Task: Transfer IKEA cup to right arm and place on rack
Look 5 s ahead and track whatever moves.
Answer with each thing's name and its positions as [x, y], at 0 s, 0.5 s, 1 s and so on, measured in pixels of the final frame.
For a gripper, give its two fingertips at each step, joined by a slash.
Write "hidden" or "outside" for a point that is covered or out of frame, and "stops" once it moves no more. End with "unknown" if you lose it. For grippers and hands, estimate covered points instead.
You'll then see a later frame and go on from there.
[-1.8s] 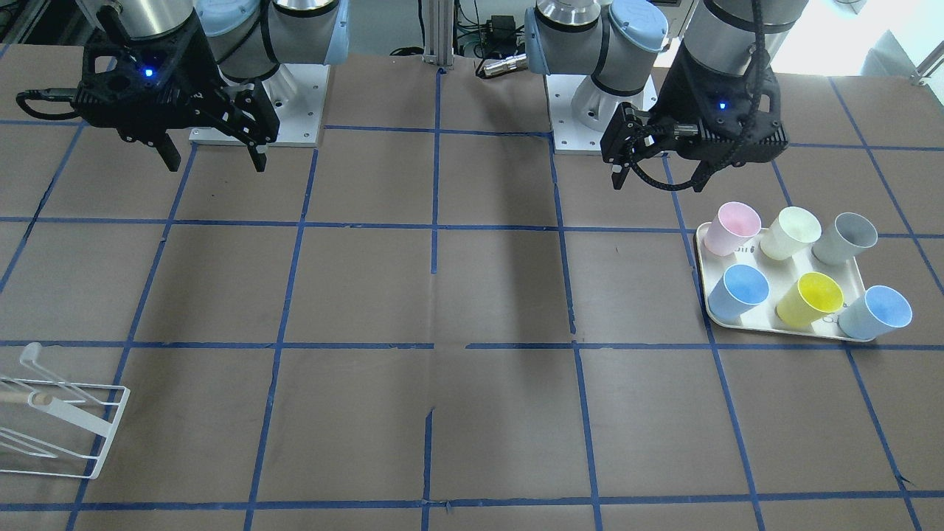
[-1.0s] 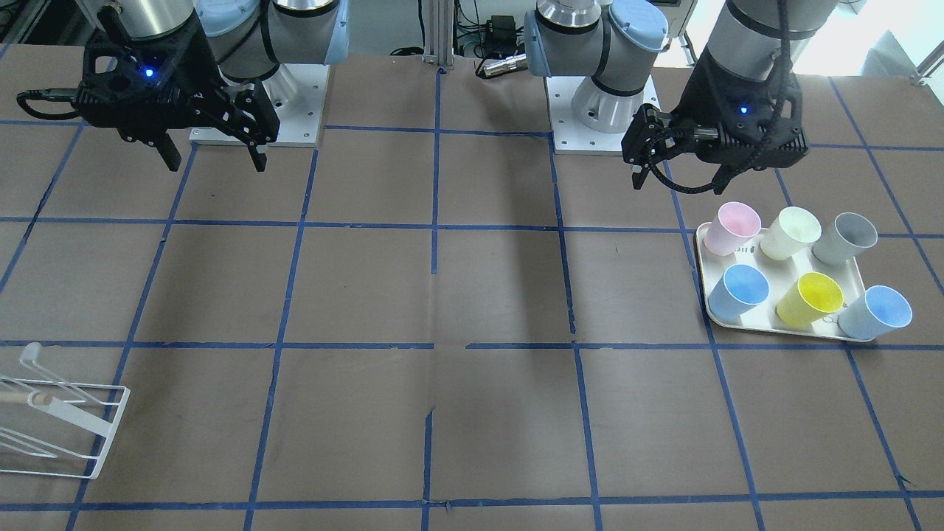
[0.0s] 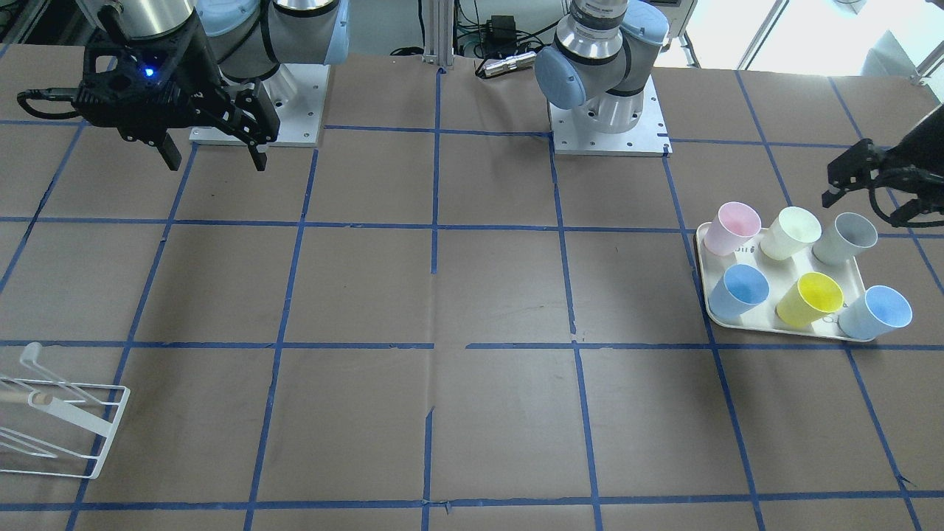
grey plastic cup: [845, 237] [845, 237] [845, 237] [845, 237] [845, 237] [844, 237] [842, 236] [869, 220] [864, 201] [756, 181] [648, 160]
robot's left gripper: [886, 220]/[822, 203] [907, 232]/[856, 215] [923, 233]/[874, 215] [917, 241]/[870, 226] [904, 242]/[859, 231] [889, 241]/[854, 233] [867, 235]/[866, 234] [886, 229]/[885, 229] [938, 194]/[937, 193] [867, 184]/[866, 183] [685, 178]/[685, 177]
robot's right gripper: [259, 168]/[181, 167] [259, 167]/[182, 167] [259, 167]/[182, 167] [260, 168]/[183, 167] [260, 168]/[183, 168] [260, 168]/[183, 168] [260, 168]/[183, 168] [257, 170]/[180, 170] [244, 173]/[171, 175] [231, 169]/[170, 175] [209, 151]/[174, 166]

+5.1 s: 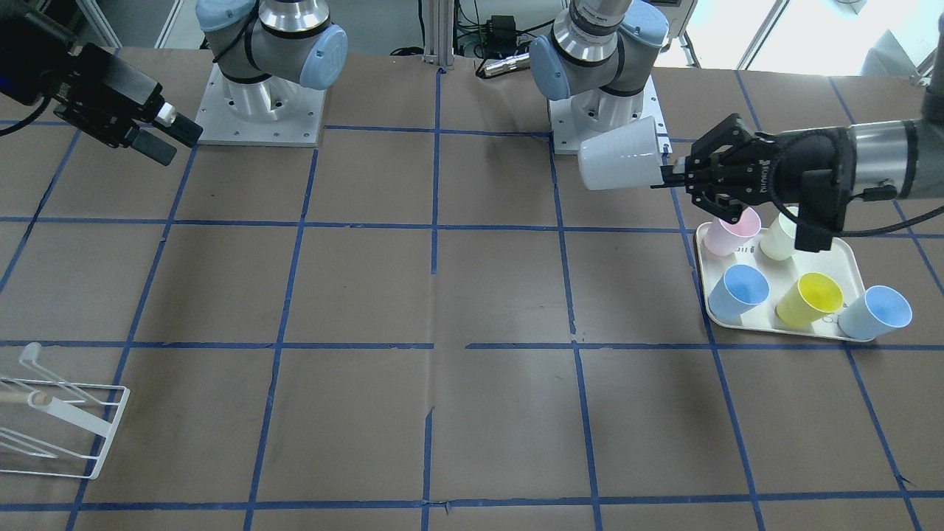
grey plastic cup: [621, 155] [463, 153] [379, 147] [342, 139] [308, 131] [306, 114] [305, 109] stops
robot's left gripper: [645, 178]/[645, 177] [473, 177]/[473, 176] [383, 174]/[383, 172] [339, 164]/[339, 163] [334, 150]/[334, 148] [333, 139]/[333, 138] [333, 138]/[333, 136] [333, 137]/[333, 136] [333, 137]/[333, 135] [333, 138]/[333, 134] [337, 152]/[335, 120]
robot's right gripper: [202, 146]/[175, 162] [209, 117]/[206, 138] [204, 108]/[215, 137] [216, 113]/[226, 149] [226, 121]/[236, 155] [243, 117]/[252, 153] [273, 107]/[278, 146] [287, 103]/[289, 143] [292, 107]/[293, 141] stops

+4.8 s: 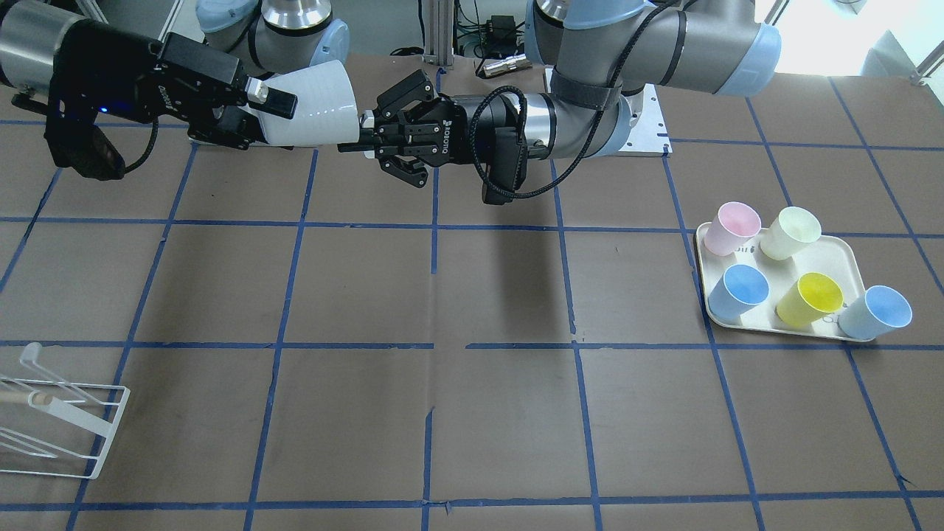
grey plastic cup: [307, 105] [303, 106] [291, 129] [254, 166] [204, 210] [113, 271] [59, 303] [22, 324] [25, 341] [32, 354] [46, 360]
robot's left gripper: [334, 145]/[333, 128] [375, 177]/[374, 110] [462, 196]/[462, 141] [500, 220]/[484, 178] [595, 283]/[551, 262] [679, 262]/[610, 251] [688, 198]/[613, 194] [675, 201]/[604, 196] [688, 196]/[614, 192] [701, 185]/[627, 183] [701, 192]/[627, 190]
robot's right gripper: [295, 111]/[296, 139] [291, 111]/[292, 140] [285, 123]/[280, 152] [265, 166]/[243, 187] [202, 224]/[166, 235] [132, 281]/[86, 285] [58, 312]/[4, 310] [13, 334]/outside [16, 353]/outside [22, 367]/outside [31, 375]/outside

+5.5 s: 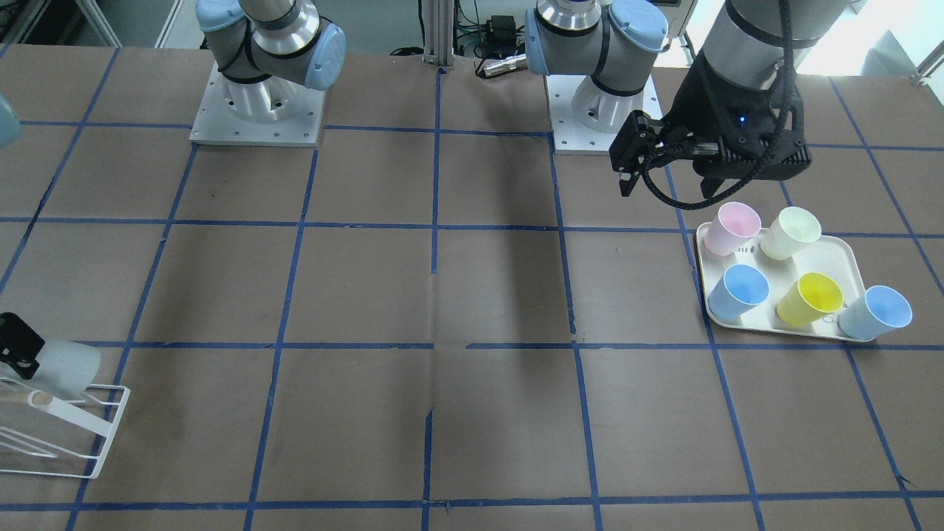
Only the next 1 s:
robot's right gripper: [29, 365]/outside [90, 310]/[7, 310] [202, 238]/[120, 240]

